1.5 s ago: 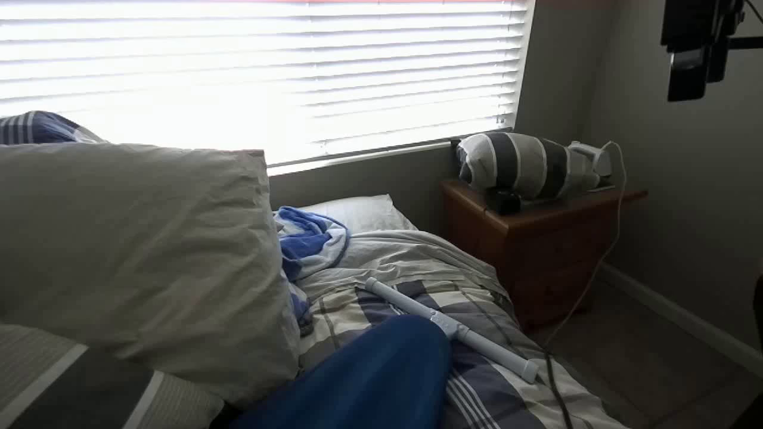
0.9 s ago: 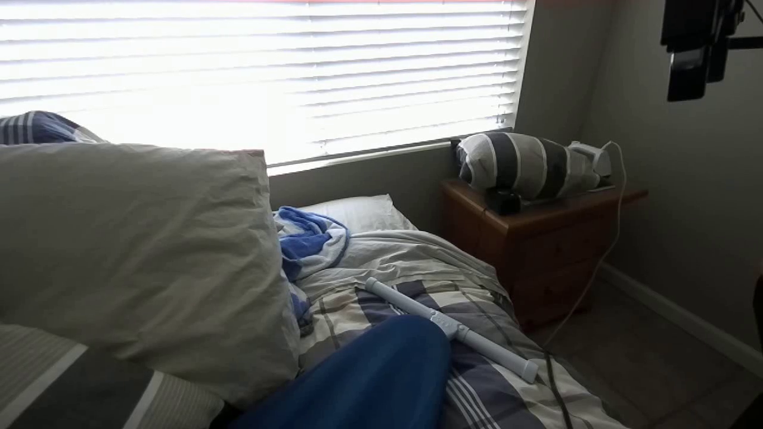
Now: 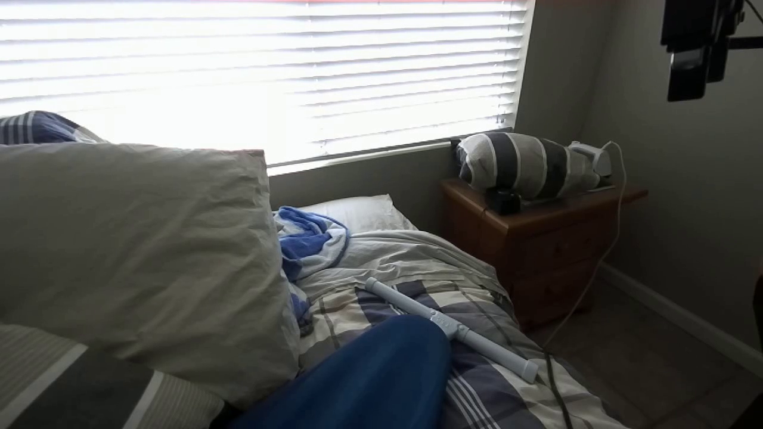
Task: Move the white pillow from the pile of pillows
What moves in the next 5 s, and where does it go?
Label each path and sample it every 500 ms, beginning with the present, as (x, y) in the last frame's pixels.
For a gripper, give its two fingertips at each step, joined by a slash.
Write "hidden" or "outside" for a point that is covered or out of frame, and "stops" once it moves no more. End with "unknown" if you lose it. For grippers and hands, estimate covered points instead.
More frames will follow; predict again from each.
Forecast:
gripper: (705, 81)/(683, 96) (705, 81)/(683, 96) (668, 73)/(639, 87) (529, 74)/(486, 91) (450, 57)/(431, 73) (397, 58)/(390, 70) (393, 58)/(386, 70) (387, 59)/(381, 71) (329, 102)/(324, 111) (283, 132)/(284, 142) (256, 150)/(261, 165)

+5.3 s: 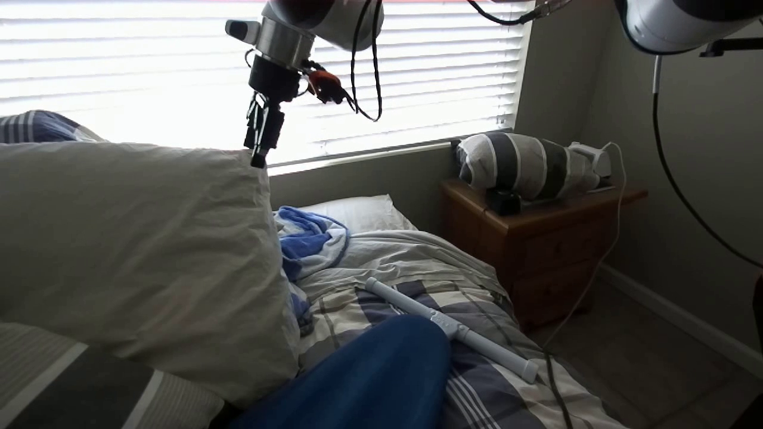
gripper: (250, 148)/(258, 166) (255, 145)/(265, 165) (251, 147)/(261, 169) (252, 147)/(261, 169) (260, 150)/(260, 170) (262, 165)/(251, 179) (248, 168)/(231, 175) (222, 145)/(208, 146) (208, 144)/(202, 144) (229, 166)/(220, 180) (222, 195)/(219, 206)

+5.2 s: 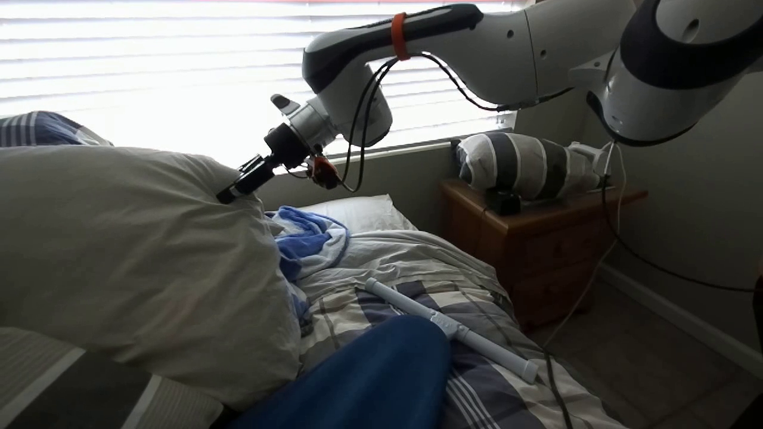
white pillow: (122, 273) (123, 265) (120, 226) (117, 187) (123, 185) (128, 182) (130, 184) (145, 199) (167, 205) (176, 206) (180, 207)
gray and beige striped cushion: (64, 405) (61, 405) (56, 396) (52, 387) (60, 390) (69, 393) (70, 393) (80, 393) (91, 395) stops
gripper: (223, 198)/(222, 205) (219, 186)/(221, 188) (194, 157)/(194, 157) (143, 68)/(143, 68) (143, 40)/(143, 40) (176, 68)/(176, 68) (179, 76)/(179, 76) (214, 93)/(214, 93) (275, 102)/(275, 102) (252, 123)/(252, 123) (242, 132)/(242, 132)

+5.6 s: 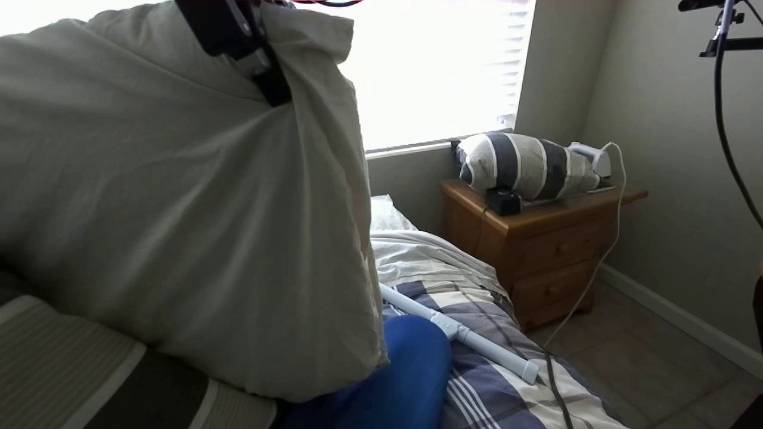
white pillow: (185, 207) (210, 203) (248, 211) (297, 218) (334, 225) (321, 236) (310, 256) (329, 271) (385, 291) (465, 313) (457, 329)
gray and beige striped cushion: (98, 397) (100, 390) (92, 377) (77, 350) (69, 331) (68, 330) (68, 330) (72, 334) (82, 338) (96, 347) (98, 348)
gripper: (292, 108)/(292, 108) (325, 85)/(325, 85) (377, 63)/(377, 63) (441, 46)/(441, 46) (482, 33)/(482, 33) (443, 78)/(443, 78) (412, 83)/(412, 83) (484, 121)/(484, 121) (565, 151)/(565, 151) (674, 185)/(674, 185) (694, 209)/(657, 220)

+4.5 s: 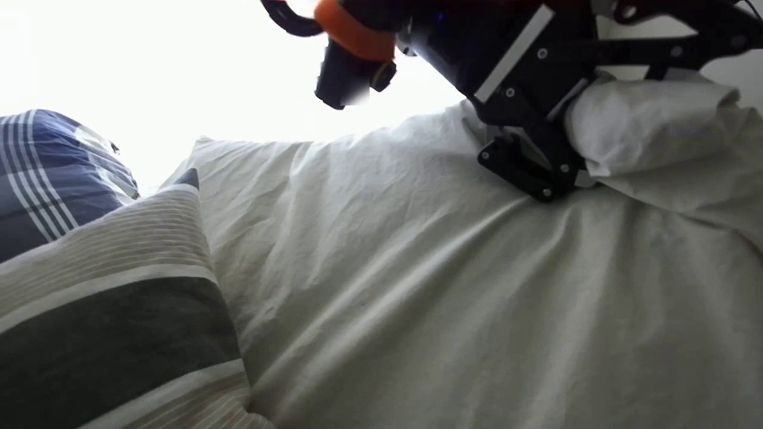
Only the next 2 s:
white pillow: (463, 312) (461, 327) (402, 349) stops
gripper: (671, 182)/(671, 182) (692, 209)/(659, 219) (711, 157)/(613, 177) (710, 76)/(587, 114) (697, 41)/(583, 80)

